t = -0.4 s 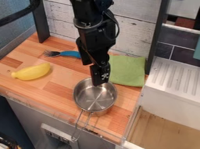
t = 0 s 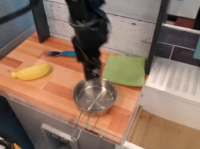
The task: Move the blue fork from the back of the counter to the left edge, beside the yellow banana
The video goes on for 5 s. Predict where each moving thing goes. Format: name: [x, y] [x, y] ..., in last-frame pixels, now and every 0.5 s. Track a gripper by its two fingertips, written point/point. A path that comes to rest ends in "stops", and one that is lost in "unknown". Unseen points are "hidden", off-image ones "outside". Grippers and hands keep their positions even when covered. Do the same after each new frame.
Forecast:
blue-handled fork: [67, 54] [67, 54] [67, 54] [67, 54] [67, 54] [67, 51] [58, 43] [39, 41] [24, 49] [9, 57] [11, 62]
black robot gripper: [92, 79]/[80, 61] [81, 68]/[73, 53] [69, 58]/[66, 46] [66, 56]/[65, 47] [68, 59]/[69, 54] [68, 56]/[68, 51] [60, 47]/[57, 43] [43, 44]/[38, 41] [28, 52]/[23, 48] [14, 59]/[8, 56] [17, 62]/[9, 59]

